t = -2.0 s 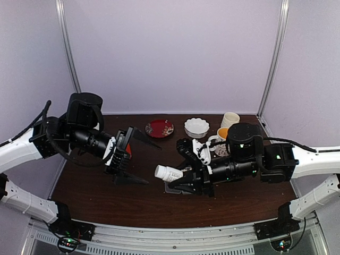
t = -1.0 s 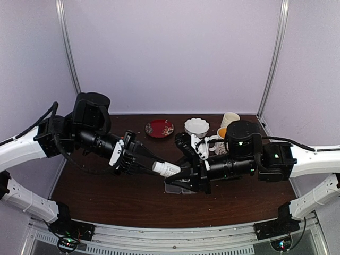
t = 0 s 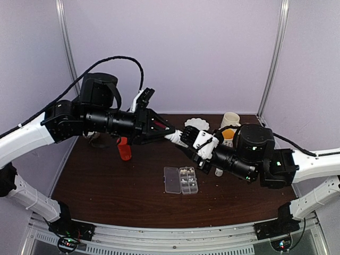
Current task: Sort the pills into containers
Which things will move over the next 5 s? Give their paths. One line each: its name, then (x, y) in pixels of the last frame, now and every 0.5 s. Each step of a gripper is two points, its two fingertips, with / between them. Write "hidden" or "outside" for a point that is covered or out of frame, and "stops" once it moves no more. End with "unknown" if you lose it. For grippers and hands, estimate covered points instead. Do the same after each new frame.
white pill bottle: (177, 138) (190, 149) (196, 172) (201, 188) (200, 192) (201, 190) stops
white bottle cap: (169, 134) (158, 122) (144, 135) hidden hidden hidden (151, 180) (151, 180) hidden hidden hidden
robot's left gripper: (169, 132)/(173, 128) (163, 117)/(166, 113) (144, 140)/(149, 141) (149, 170)/(154, 172) (149, 176)/(155, 179) (144, 173)/(159, 178) (169, 165)/(175, 168) (189, 169)/(190, 169) (198, 179)/(198, 179) (198, 186)/(198, 186) (199, 184)/(199, 184)
robot's right gripper: (178, 144)/(183, 134) (188, 155)/(193, 146) (195, 181)/(199, 174) (199, 195)/(203, 189) (197, 199)/(201, 193) (198, 196)/(202, 191) stops

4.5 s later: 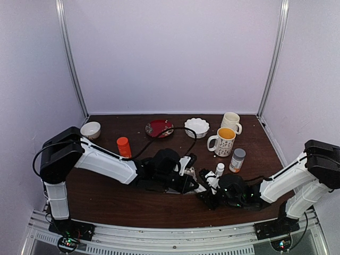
robot's left gripper: (197, 186)/(197, 186) (199, 184)/(199, 184) (200, 180)/(200, 180) (202, 184)/(202, 184) (202, 183)/(202, 183) (200, 185)/(200, 185) (200, 187)/(200, 187) (202, 180)/(202, 180) (202, 186)/(202, 186) (202, 180)/(202, 180) (202, 187)/(202, 187)

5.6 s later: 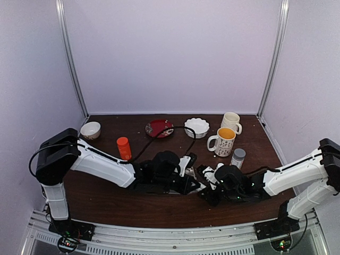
robot's left gripper: (199, 186)/(199, 186) (198, 186)/(198, 186) (191, 176)/(191, 176) (184, 176)/(184, 176) (183, 177)/(183, 177) (184, 177)/(184, 177) (193, 175)/(193, 175) (197, 181)/(198, 181) (198, 181)/(198, 181) (199, 186)/(199, 186) (199, 180)/(199, 180)

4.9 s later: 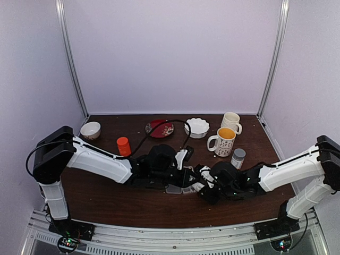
robot's left gripper: (199, 179)/(199, 179) (196, 178)/(196, 178) (192, 179)/(192, 179) (191, 177)/(191, 177) (189, 179)/(189, 179) (189, 183)/(189, 183) (193, 181)/(193, 181) (194, 185)/(194, 185) (193, 186)/(193, 186) (191, 184)/(191, 184) (191, 181)/(191, 181)

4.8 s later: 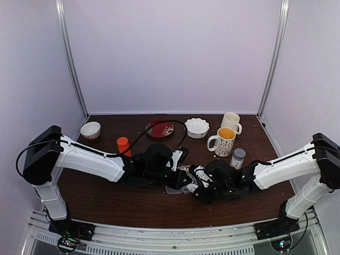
white pill bottle: (193, 188) (193, 188) (193, 188) (192, 188) (193, 188) (192, 189) (192, 190) (195, 187) (199, 175) (211, 152) (209, 142)
robot's left gripper: (191, 181)/(191, 181) (192, 181)/(192, 182) (193, 184)/(193, 184) (188, 175)/(188, 175) (192, 187)/(192, 187) (189, 179)/(189, 179) (169, 169)/(169, 169) (156, 170)/(157, 170) (137, 171)/(151, 175) (137, 172)/(154, 178) (141, 176)/(156, 181)
robot's right gripper: (193, 195)/(198, 191) (193, 195)/(198, 191) (193, 196)/(198, 193) (193, 196)/(197, 192) (193, 196)/(198, 192) (192, 196)/(197, 192) (192, 196)/(197, 193) (195, 197)/(199, 193) (194, 185)/(198, 180) (205, 160)/(209, 153) (203, 150)/(206, 141)

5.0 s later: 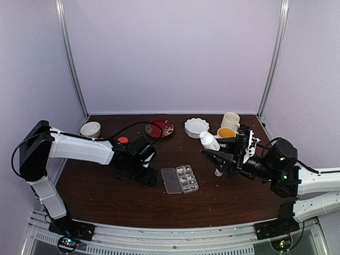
white pill bottle: (209, 141) (208, 144) (207, 145) (206, 147) (200, 153) (186, 150) (184, 151) (185, 149) (186, 145) (184, 144) (186, 150)
white bottle cap: hidden hidden hidden hidden (156, 155) (168, 135) (176, 143) (176, 141) (178, 138) (178, 138) (179, 144)
robot's left gripper: (141, 177)/(156, 182) (148, 178)/(156, 181) (148, 178)/(154, 181) (148, 179)/(154, 181) (157, 150)/(161, 151) (167, 136)/(168, 136) (174, 144)/(175, 144) (175, 144)/(176, 144) (177, 139)/(179, 138) (176, 139)/(178, 137) (182, 137)/(183, 134)
robot's right gripper: (203, 150)/(206, 141) (202, 153)/(205, 145) (202, 154)/(205, 146) (201, 156)/(204, 147) (195, 164)/(197, 156) (182, 160)/(184, 151) (180, 161)/(182, 152) (181, 158)/(184, 150) (182, 153)/(186, 145) (182, 150)/(187, 142) (185, 147)/(190, 139)

